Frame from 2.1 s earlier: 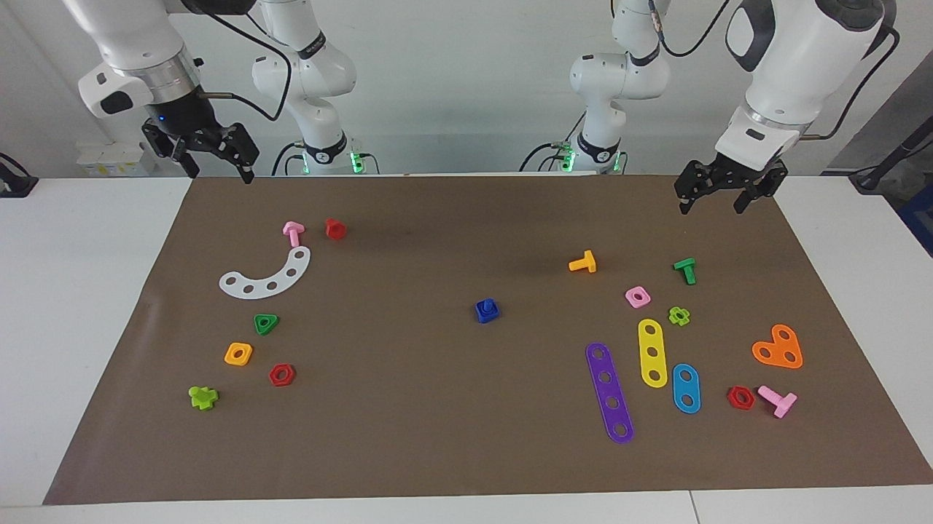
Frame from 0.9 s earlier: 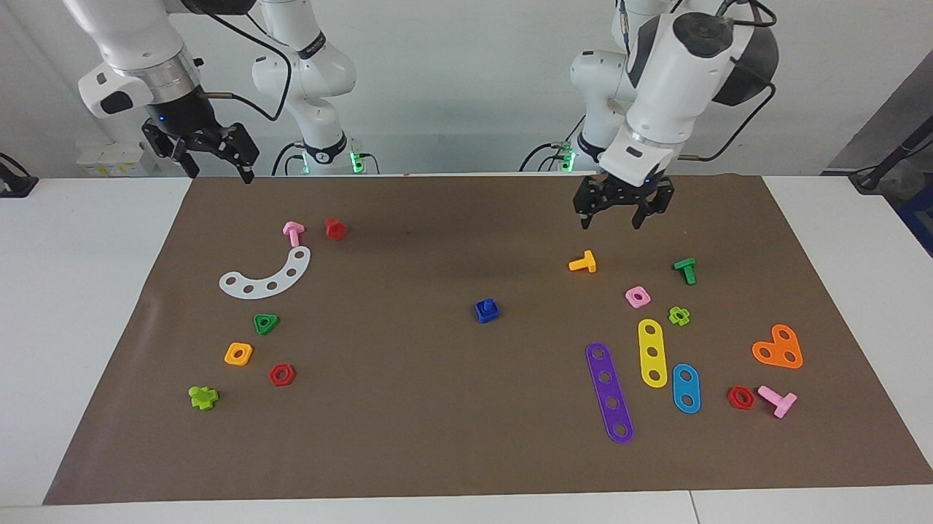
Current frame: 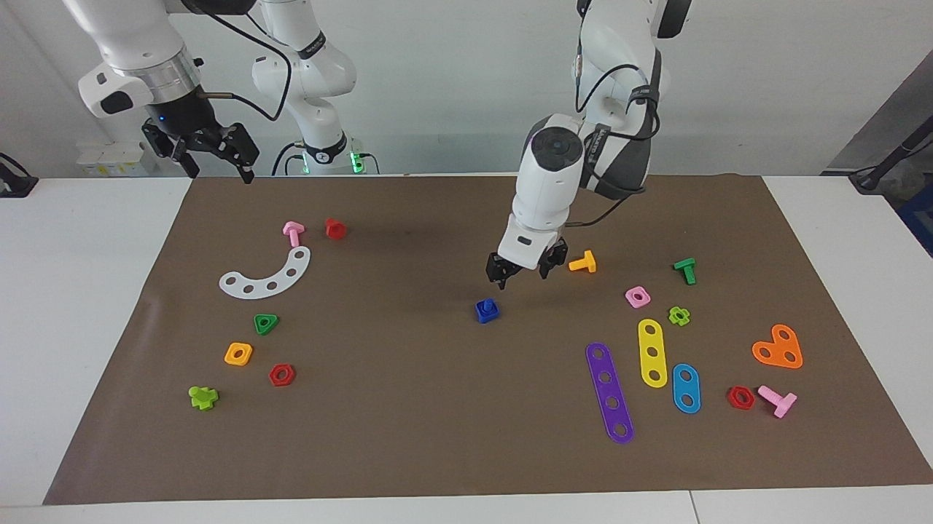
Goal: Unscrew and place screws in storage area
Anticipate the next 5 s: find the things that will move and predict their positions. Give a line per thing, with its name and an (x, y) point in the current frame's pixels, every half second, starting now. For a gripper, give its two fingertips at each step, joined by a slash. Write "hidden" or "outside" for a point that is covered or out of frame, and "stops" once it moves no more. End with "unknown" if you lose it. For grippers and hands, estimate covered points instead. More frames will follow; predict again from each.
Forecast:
blue square nut: (487, 307) (487, 307) (487, 307) (487, 307) (487, 307) (487, 306) (487, 306) (487, 306) (489, 301) (524, 313) (596, 335)
robot's left gripper: (502, 287)/(540, 276) (480, 306)/(514, 294) (479, 315)/(509, 304) (477, 315)/(504, 306) (475, 314)/(499, 306) (477, 313)/(498, 306) (478, 313)/(496, 308) (478, 314)/(496, 308) (479, 304)/(497, 298) (515, 314)/(534, 306) (587, 334)/(608, 331)
robot's right gripper: (196, 174)/(247, 179) (196, 174)/(247, 179) (196, 174)/(247, 179) (196, 174)/(247, 179) (196, 174)/(247, 179) (196, 174)/(247, 179) (196, 174)/(247, 179) (196, 174)/(247, 179) (195, 173)/(246, 179) (203, 188)/(254, 192) (310, 262)/(358, 266)

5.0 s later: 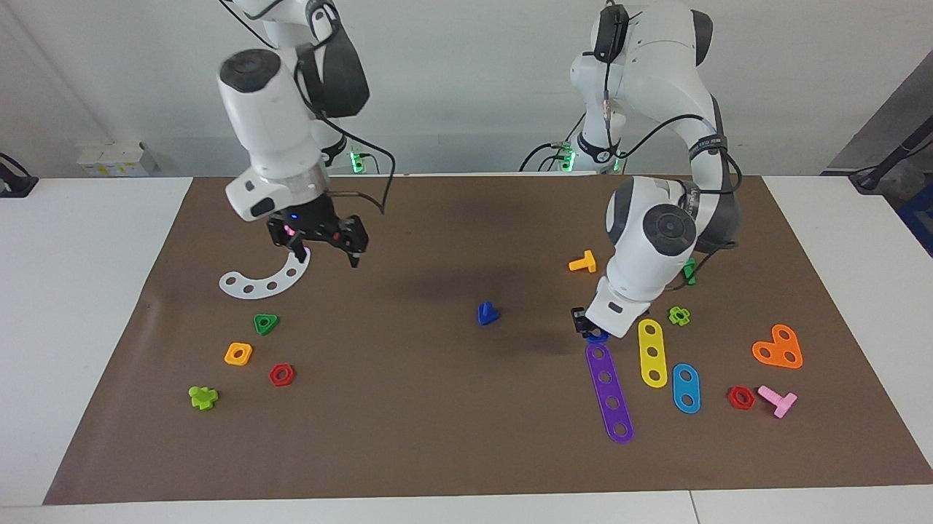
blue triangle-head screw: (487, 313) (487, 313) (487, 313) (487, 313) (487, 313) (487, 313) (487, 313) (456, 311) (374, 311) (306, 319) (297, 322)
robot's left gripper: (586, 334)/(607, 331) (592, 329)/(612, 330) (600, 317)/(626, 321) (617, 309)/(659, 313) (678, 263)/(726, 264) (726, 234)/(774, 232) (722, 228)/(770, 225) (715, 217)/(763, 214) (723, 221)/(772, 218) (741, 207)/(793, 204) (728, 202)/(782, 200)
robot's right gripper: (306, 260)/(354, 264) (428, 300)/(471, 305) (466, 310)/(505, 314) (470, 313)/(494, 315) (473, 314)/(495, 316) (477, 311)/(497, 312) (480, 311)/(492, 312) (477, 312)/(485, 312) (352, 303)/(361, 304) (295, 315)/(304, 316) (287, 319)/(295, 319)

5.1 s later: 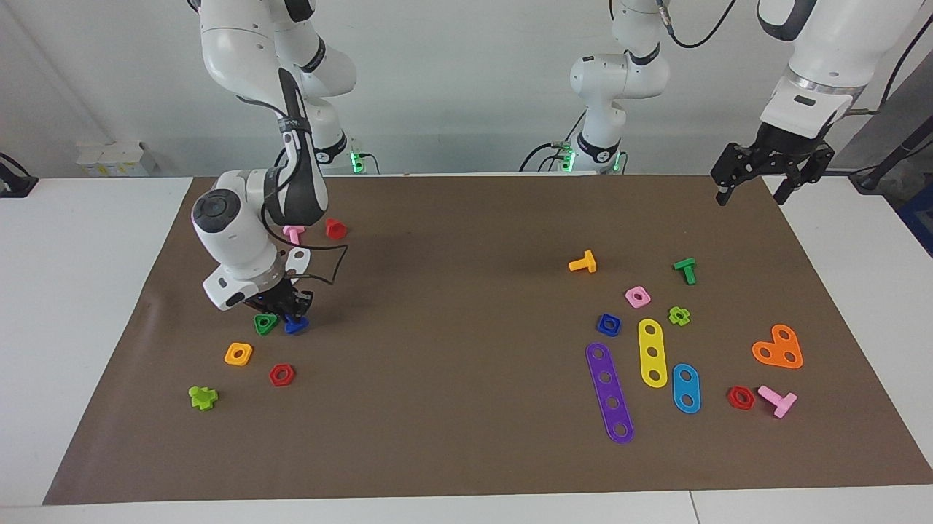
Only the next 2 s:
robot's left gripper: (725, 200)/(779, 199) (714, 202)/(768, 200) (711, 211)/(763, 210) stops
robot's right gripper: (288, 319)/(297, 319) (266, 313)/(307, 315) (202, 241)/(249, 245) (163, 174)/(213, 183) (168, 180)/(219, 188)

